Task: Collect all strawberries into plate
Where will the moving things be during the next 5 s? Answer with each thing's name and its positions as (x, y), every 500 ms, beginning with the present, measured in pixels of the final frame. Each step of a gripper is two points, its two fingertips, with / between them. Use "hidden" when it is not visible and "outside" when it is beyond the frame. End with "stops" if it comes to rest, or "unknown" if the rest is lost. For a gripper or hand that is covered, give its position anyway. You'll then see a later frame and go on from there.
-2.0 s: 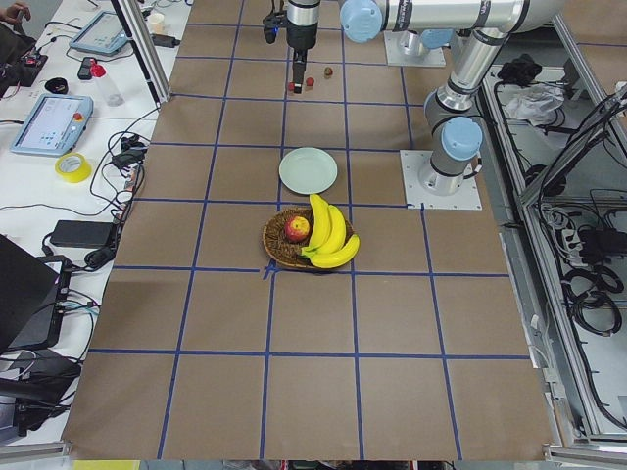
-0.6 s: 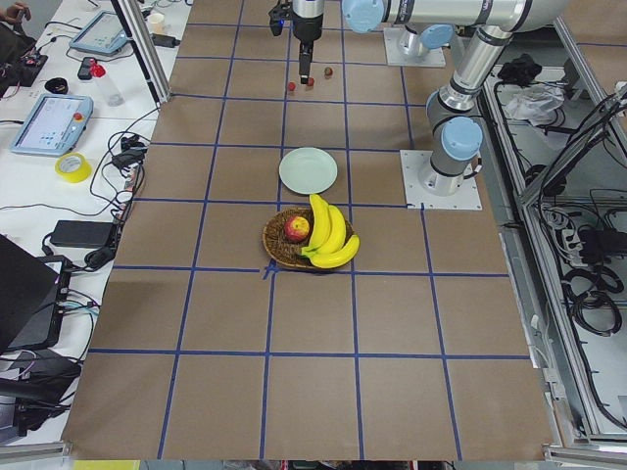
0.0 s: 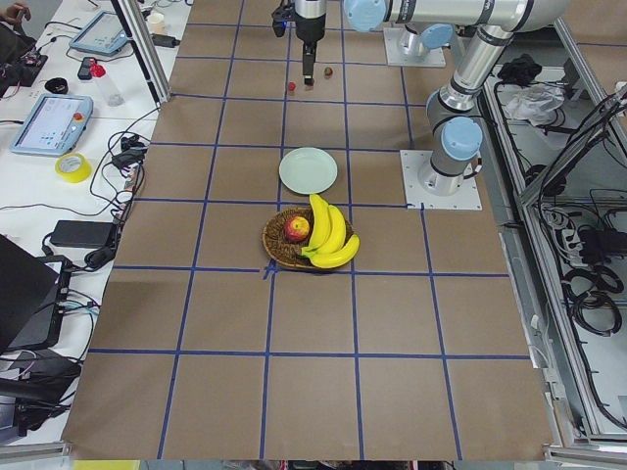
red strawberry: (291, 86) (291, 86) (291, 86) (291, 86) (291, 86) (291, 86) (292, 89) (297, 98) (301, 107) stops
robot's right gripper: (298, 7)/outside (297, 12)/outside (293, 39)/(291, 25) (288, 72)/(288, 58) (289, 91)/(289, 79) (292, 93)/(293, 84) (293, 92)/(293, 88) (301, 110)/(300, 106) (304, 115)/(301, 106) (300, 91)/(298, 78) (307, 86)/(306, 72)

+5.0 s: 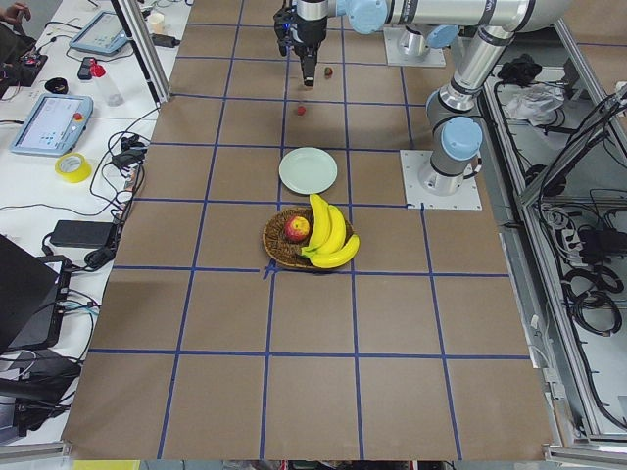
robot's right gripper: (307, 86)/(306, 72) (312, 89)/(311, 81) (309, 92)/(309, 88) (317, 108)/(315, 104) (313, 122)/(311, 117) (315, 123)/(311, 113) (314, 91)/(311, 77) (318, 75)/(316, 61) (326, 80)/(325, 66) (329, 80)/(328, 67) (329, 77)/(329, 72)

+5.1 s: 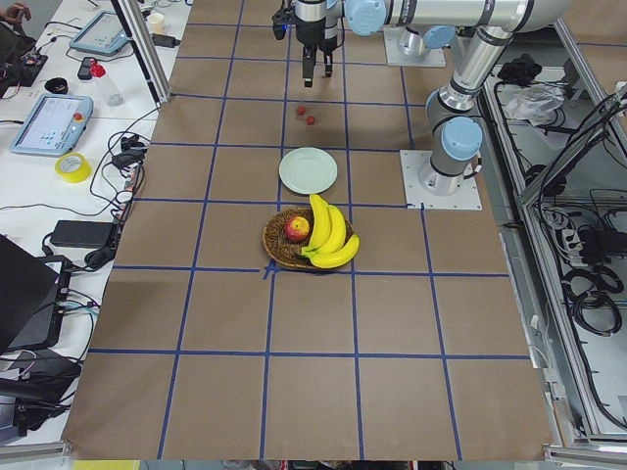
red strawberry: (328, 71) (325, 86) (321, 100) (318, 112) stops
robot's right gripper: (328, 76)/(328, 71) (321, 87)/(321, 83) (319, 112)/(318, 108) (320, 114)/(317, 108) (315, 87)/(311, 74) (301, 35)/(299, 22) (290, 2)/outside outside stops

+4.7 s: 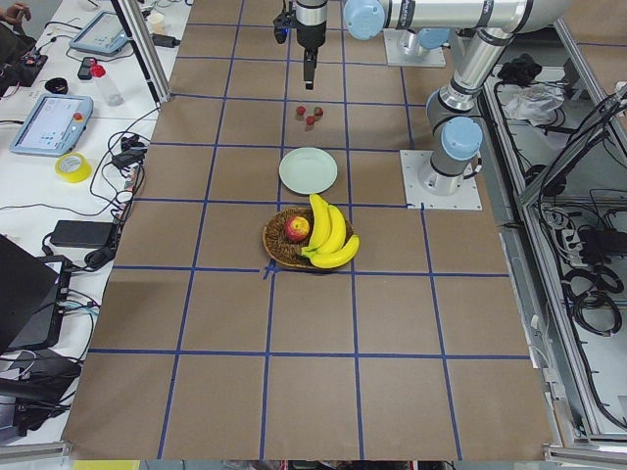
robot's left gripper: (309, 90)/(312, 71) (309, 90)/(311, 71) (308, 91)/(311, 71) (308, 92)/(310, 73) (307, 97)/(309, 77) (305, 105)/(306, 85) (310, 108)/(309, 89) (320, 120)/(315, 101) (317, 124)/(312, 109) (316, 127)/(311, 113) (314, 126)/(311, 119)

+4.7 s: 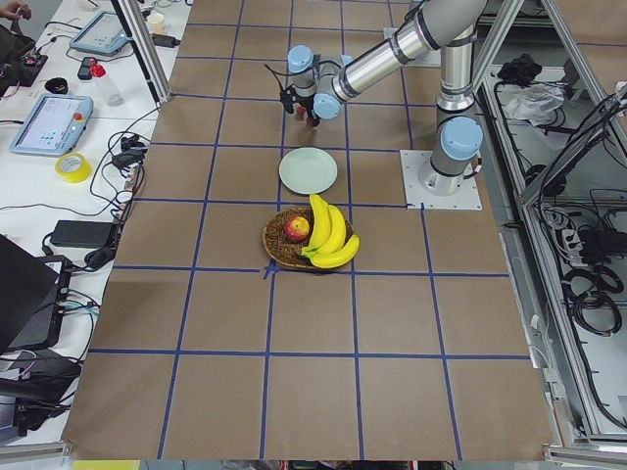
red strawberry: (310, 119) (302, 127) (295, 134) (289, 143) (298, 162) (301, 174) (295, 175) (289, 175) stops
robot's left gripper: (316, 127)/(310, 115) (311, 123)/(309, 117) (296, 122)/(294, 117) (292, 149)/(290, 144) (308, 175)/(306, 170) (309, 179)/(303, 166) (291, 147)/(285, 129) (294, 121)/(289, 102) (299, 117)/(296, 98) (303, 117)/(301, 104) (301, 113)/(301, 106)

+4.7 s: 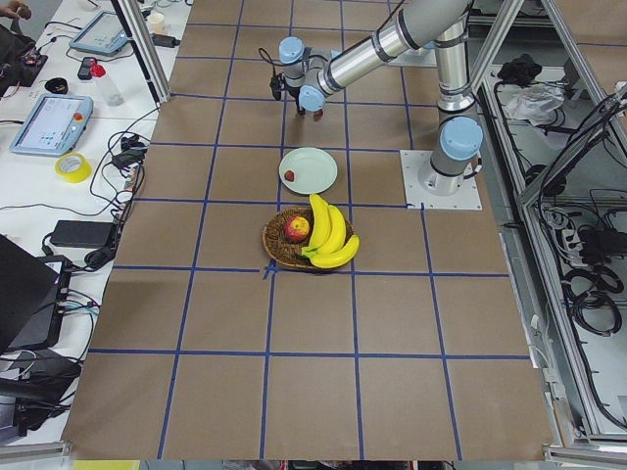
red strawberry: (301, 111) (299, 123) (297, 136) (297, 149) (312, 167) (321, 177) stops
red strawberry: (318, 112) hidden hidden hidden hidden hidden hidden hidden hidden (312, 115) (303, 127)
robot's left gripper: (303, 115)/(302, 108) (297, 111)/(296, 105) (288, 127)/(286, 121) (299, 155)/(298, 149) (309, 174)/(306, 163) (303, 166)/(298, 147) (302, 130)/(295, 111) (314, 118)/(309, 100) (322, 120)/(317, 102) (317, 115)/(315, 109) (301, 129)/(298, 123)

